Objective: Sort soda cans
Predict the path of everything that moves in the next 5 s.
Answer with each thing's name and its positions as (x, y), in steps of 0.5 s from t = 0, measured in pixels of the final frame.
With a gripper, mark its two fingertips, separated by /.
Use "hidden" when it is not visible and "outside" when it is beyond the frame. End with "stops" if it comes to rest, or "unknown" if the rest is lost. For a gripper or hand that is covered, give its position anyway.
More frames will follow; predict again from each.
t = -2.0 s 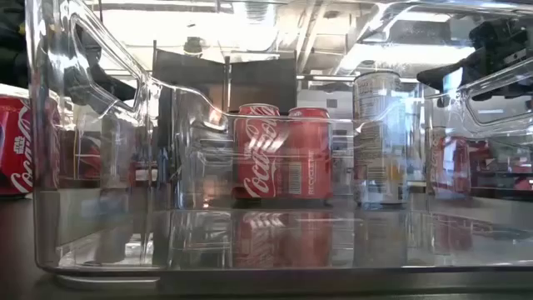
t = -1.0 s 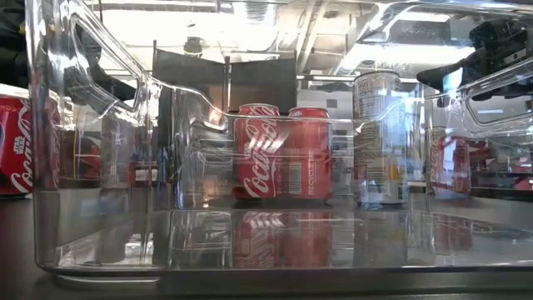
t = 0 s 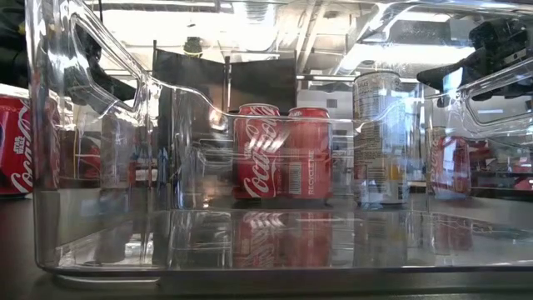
robot's left gripper: (136, 100)/(136, 100) (144, 68)/(144, 68) (147, 67)/(147, 67) (142, 10)/(140, 4) (164, 0)/outside (134, 54)/(152, 46) (103, 102)/(124, 106) (115, 114)/(134, 115) (112, 107)/(130, 108) (116, 114)/(134, 112) (113, 114)/(136, 112)
robot's right gripper: (422, 78)/(420, 79) (422, 78)/(420, 79) (433, 8)/(431, 11) outside (429, 15)/(427, 22) outside/(385, 26) (371, 16)/(383, 40) (369, 14)/(379, 39) (369, 15)/(379, 40) (360, 14)/(369, 41) (357, 15)/(366, 41)

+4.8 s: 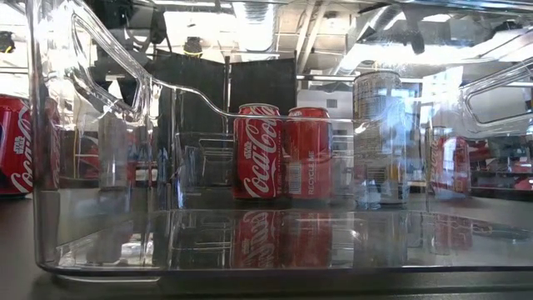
small clear bottle with white label: (114, 150) (114, 150) (114, 150) (111, 146) (142, 119) (201, 102) (204, 135) (204, 153) stops
robot's left gripper: (110, 116)/(133, 116) (117, 109)/(139, 108) (105, 127)/(126, 130) (111, 130)/(125, 131) (131, 91)/(146, 87) (195, 88)/(207, 83) (209, 121)/(220, 121) (203, 140)/(215, 141) (202, 142)/(219, 143) (209, 94)/(222, 92) (205, 65)/(218, 60)
robot's right gripper: (357, 14)/(365, 41) (358, 17)/(367, 43) (358, 17)/(367, 43) (358, 17)/(367, 43) (357, 14)/(366, 41) (357, 19)/(367, 45) (362, 34)/(374, 58) (366, 43)/(380, 65) (362, 32)/(375, 55) (381, 62)/(400, 75) (422, 98)/(447, 98)

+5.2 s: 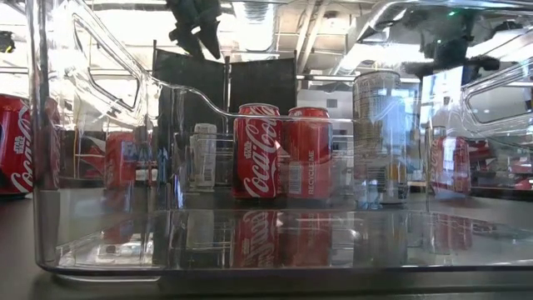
robot's left gripper: (206, 65)/(219, 61) (207, 65)/(219, 60) (210, 64)/(221, 59) (211, 63)/(220, 59) (219, 59)/(227, 54) (213, 63)/(223, 56) (216, 61)/(224, 55) (217, 60)/(225, 54) (224, 56)/(231, 49) (220, 70)/(227, 62) (219, 80)/(226, 72)
robot's right gripper: (423, 105)/(449, 104) (402, 117)/(428, 119) (410, 110)/(434, 104) (411, 120)/(435, 114) (401, 115)/(415, 108) (413, 120)/(438, 112) (379, 118)/(402, 116) (387, 90)/(411, 87) outside/(517, 8) outside outside

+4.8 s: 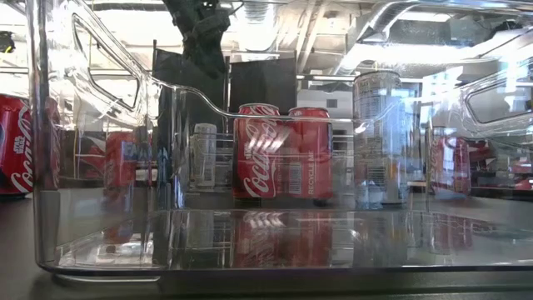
slim clear bottle: hidden hidden hidden hidden hidden (471, 50) (422, 58) (327, 60) (278, 62) (265, 65) (264, 69)
robot's left gripper: (218, 80)/(225, 73) (222, 78)/(229, 70) (224, 76)/(231, 67) (225, 76)/(232, 66) (227, 74)/(235, 65) (223, 77)/(228, 69) (229, 72)/(232, 63) (269, 31)/(269, 20) (285, 43)/(291, 36) (291, 54)/(296, 50) (290, 54)/(296, 48)
robot's right gripper: outside outside outside outside outside (524, 22)/outside (405, 55)/(429, 60) (322, 32)/(342, 47) (287, 34)/(304, 53) (278, 35)/(295, 54) (278, 35)/(297, 56)

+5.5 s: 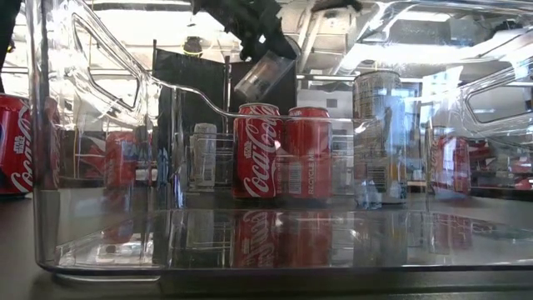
slim clear bottle: (265, 73) (259, 62) (253, 51) (247, 39) (241, 29) (236, 19) (237, 11) (241, 7) (248, 14) (255, 23) (259, 31)
robot's left gripper: (286, 62)/(294, 54) (270, 65)/(278, 55) (262, 72)/(269, 61) (252, 20)/(255, 1) (240, 3)/outside outside outside outside outside (248, 3)/outside (234, 14)/outside
robot's right gripper: outside/(312, 14) (296, 4)/(311, 26) (285, 8)/(296, 31) (278, 1)/(281, 25) outside/(261, 10) outside/(248, 21) outside/(250, 22) outside/(245, 16) outside/(244, 12) (246, 22)/(255, 36) (254, 38)/(262, 48)

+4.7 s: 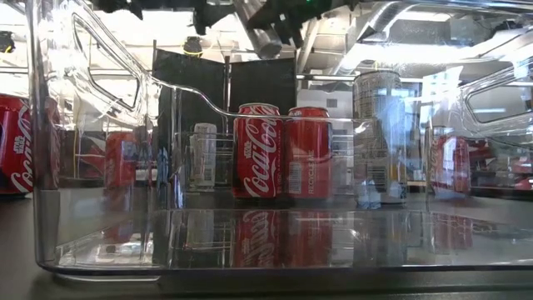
slim clear bottle: (258, 28) (260, 33) (258, 32) (258, 32) (258, 32) (259, 34) (258, 35) (257, 32) (258, 31) (261, 32) (243, 50)
robot's left gripper: (240, 6)/outside (234, 18)/outside (251, 23)/(258, 2) (243, 17)/outside (244, 16)/outside (249, 25)/(254, 5) (246, 23)/(250, 8) (248, 21)/outside (244, 25)/(250, 2) (246, 20)/(250, 4) (233, 39)/(240, 28)
robot's right gripper: (250, 28)/(258, 41) (255, 39)/(262, 49) (253, 37)/(259, 47) (254, 39)/(260, 48) (253, 37)/(260, 47) (253, 37)/(260, 48) (254, 40)/(261, 50) (252, 35)/(259, 46) (253, 36)/(260, 45) (253, 35)/(260, 46) (288, 51)/(297, 66)

